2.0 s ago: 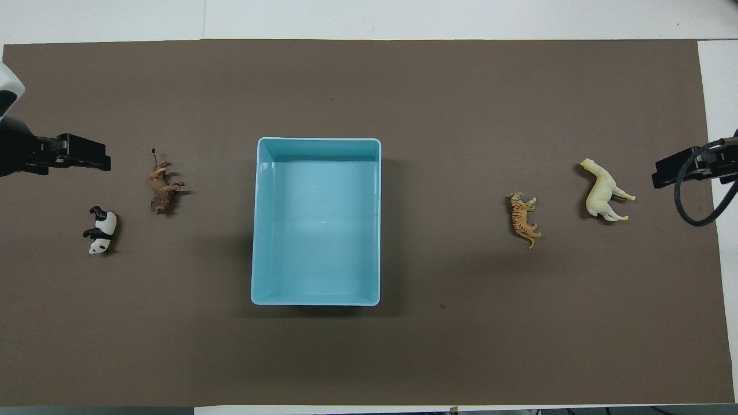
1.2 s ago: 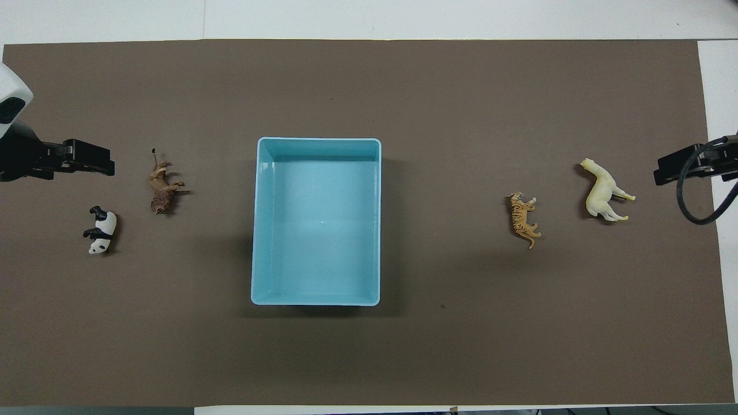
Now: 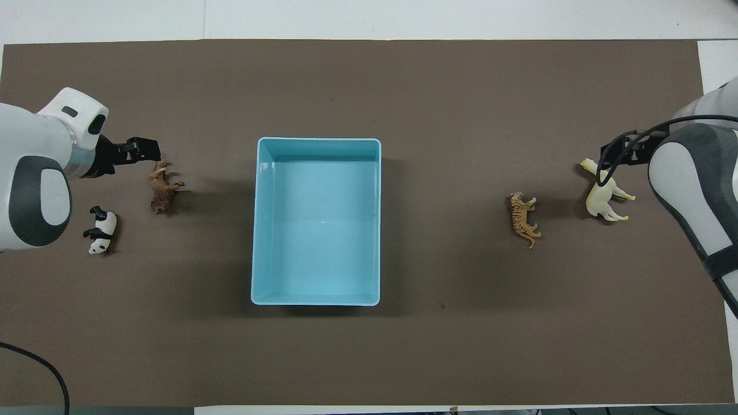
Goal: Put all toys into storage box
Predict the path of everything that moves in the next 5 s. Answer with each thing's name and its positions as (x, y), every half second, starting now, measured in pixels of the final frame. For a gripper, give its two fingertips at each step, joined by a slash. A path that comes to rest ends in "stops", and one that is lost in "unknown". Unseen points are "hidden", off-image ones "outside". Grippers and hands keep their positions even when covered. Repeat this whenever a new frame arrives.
brown toy lion: (163, 187) (163, 187) (163, 187) (163, 187) (164, 187) (161, 174) (208, 169) (287, 202) (309, 213) (304, 209) (301, 207)
cream toy llama: (603, 193) (603, 193) (603, 193) (603, 193) (603, 192) (609, 187) (609, 156) (562, 150) (484, 163) (364, 195) (327, 205)
robot's left gripper: (161, 157)/(120, 170) (180, 174)/(141, 186) (186, 177)/(149, 188) (185, 177)/(150, 188) (181, 179)/(157, 186) (177, 162)/(151, 172) (255, 159)/(228, 175) (311, 181)/(276, 201) (282, 169)/(238, 192) (175, 163)/(128, 167) (129, 194)/(86, 190)
robot's right gripper: (649, 172)/(602, 165) (633, 197)/(591, 183) (629, 200)/(588, 186) (625, 204)/(585, 190) (619, 210)/(584, 198) (616, 201)/(595, 194) (602, 162)/(578, 153) (554, 167)/(529, 162) (509, 178)/(484, 171) (363, 222)/(337, 213) (326, 227)/(301, 219)

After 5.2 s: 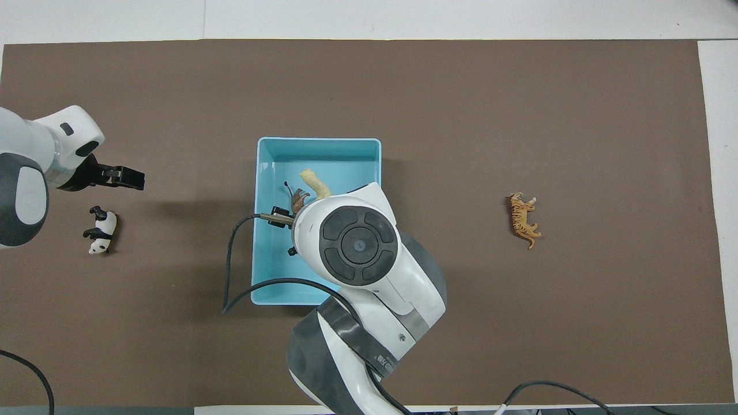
brown toy lion: (301, 207) (289, 208) (284, 209) (284, 209) (284, 209) (284, 209) (284, 209) (284, 209) hidden hidden (283, 209)
toy panda: (101, 231) (101, 231) (101, 231) (101, 231) (101, 231) (106, 226) (158, 212) (287, 211) (318, 220) stops
cream toy llama: (326, 205) (346, 218) (352, 221) stops
orange toy tiger: (524, 219) (524, 219) hidden hidden (524, 219) (524, 219) (524, 219) (525, 218) (529, 209) (483, 197) hidden
robot's left gripper: (121, 206)/(78, 202) (114, 226)/(73, 222) (112, 232)/(71, 227) (117, 237)/(77, 233) (117, 238)/(82, 234) (112, 234)/(89, 232) (175, 203)/(147, 207) (295, 208)/(268, 217) (325, 208)/(281, 225) (256, 174)/(209, 197) (172, 165)/(120, 184)
robot's right gripper: (326, 224)/(298, 215) (367, 214)/(316, 200) (483, 173)/(431, 171) (522, 201)/(477, 203) (533, 201)/(491, 205) (546, 204)/(505, 207) (548, 209)/(508, 212) (540, 213)/(509, 215) (534, 208)/(520, 209) (487, 179)/(470, 176) (339, 204)/(321, 202)

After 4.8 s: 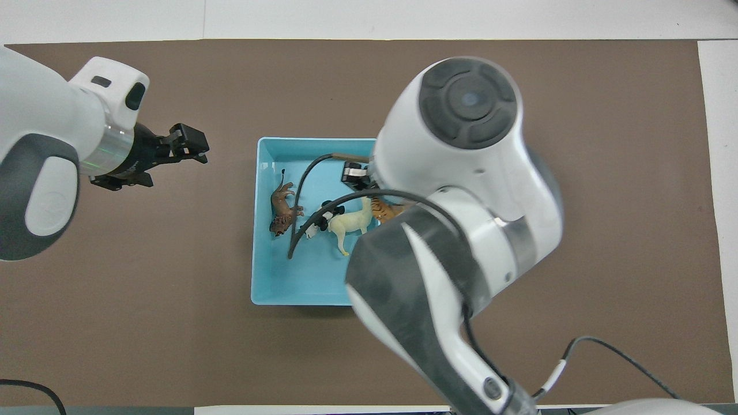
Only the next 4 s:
toy panda: (323, 219) (313, 215) (309, 207) stops
orange toy tiger: (383, 205) hidden (311, 251) stops
robot's left gripper: (196, 156)/(146, 178) (160, 176)/(105, 193) (155, 179)/(99, 196) (142, 173)/(86, 190) (114, 174)/(54, 182) (114, 177)/(54, 183) (108, 179)/(47, 183) stops
robot's right gripper: (389, 196)/(370, 193) (331, 207)/(309, 205) (366, 211)/(317, 205) (491, 170)/(438, 169) (624, 172)/(570, 174) (651, 185)/(594, 186) (688, 180)/(625, 181) stops

